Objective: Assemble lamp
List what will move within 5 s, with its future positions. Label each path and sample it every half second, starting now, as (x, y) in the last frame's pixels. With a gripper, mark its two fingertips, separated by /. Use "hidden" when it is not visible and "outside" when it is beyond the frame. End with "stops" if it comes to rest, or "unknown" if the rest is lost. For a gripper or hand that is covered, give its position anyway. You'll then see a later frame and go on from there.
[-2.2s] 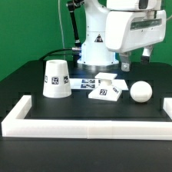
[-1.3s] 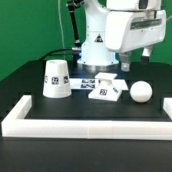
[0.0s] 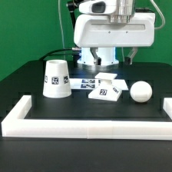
white lamp base: (105, 88) (105, 88) (105, 88) (105, 88) (105, 88) (105, 88) (105, 88) (105, 90) (110, 95) (117, 102) (126, 105)
gripper: (100, 65)/(125, 64) (97, 67)/(124, 68) (94, 68)/(119, 69) (93, 70)/(118, 71) (93, 74)/(117, 75) (94, 80)/(117, 81) (97, 80)/(115, 81) (96, 81)/(114, 82) (98, 87)/(118, 87) (106, 93)/(127, 93) (107, 94)/(128, 93)

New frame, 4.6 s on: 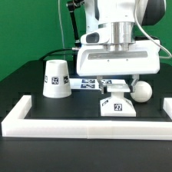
white lamp base: (118, 102) (128, 106) (138, 110) (147, 111) (156, 113) stops
gripper: (107, 93)/(128, 93) (107, 94)/(129, 93) (129, 102)/(152, 100) (146, 106)/(170, 104) (147, 107)/(170, 106) (144, 102)/outside (134, 78)/(165, 76) (118, 75)/(147, 74) (121, 74)/(150, 72) (125, 76)/(153, 75) (126, 77)/(153, 77)

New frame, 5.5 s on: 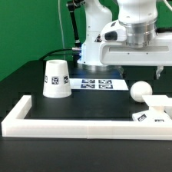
white lamp bulb: (141, 92) (141, 92) (141, 92) (141, 92) (141, 92) (140, 92) (139, 85) (138, 74) (140, 68) (143, 65) (144, 63)
gripper: (127, 78)/(154, 78) (129, 79)/(155, 81) (126, 83)/(152, 85) (128, 86)/(154, 88) (129, 91)/(154, 93) (130, 91)/(151, 93) (129, 90)/(150, 92) (128, 70)/(150, 70) (129, 72)/(153, 71) (131, 66)/(156, 64) (132, 59)/(158, 56)

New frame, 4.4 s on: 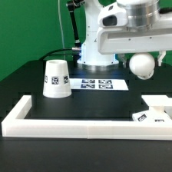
white lamp bulb: (142, 66) (144, 63) (145, 61) (147, 58) (152, 59) (158, 61) (165, 63) (163, 68) (162, 73) (161, 76) (160, 76)
gripper: (130, 68)/(154, 67) (131, 58)/(158, 55) (130, 58)/(157, 56) (132, 56)/(158, 55) (139, 52)/(167, 51) (143, 57)/(170, 56) (152, 58)/outside (147, 65)/outside (148, 67)/outside (148, 71)/outside (147, 72)/(170, 72)

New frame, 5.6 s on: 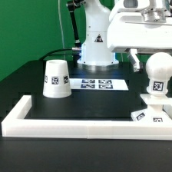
white lamp base: (155, 112) (155, 112) (155, 112) (155, 112) (155, 112) (155, 112) (157, 112) (158, 113) stops
gripper: (143, 71)/(170, 71) (143, 66)/outside (142, 63)/outside (144, 68)/outside (145, 70)/outside (147, 71)/(170, 69) (147, 71)/outside (146, 70)/outside (149, 70)/outside (152, 70)/(170, 73) (152, 70)/outside

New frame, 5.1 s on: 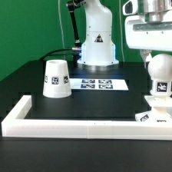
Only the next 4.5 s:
gripper: (152, 70)/outside (153, 71)/outside (151, 73)/outside (152, 73)/outside (154, 74)/outside (159, 74)/(170, 70) (162, 74)/(168, 71) (160, 74)/(168, 71) (154, 73)/outside (149, 73)/outside

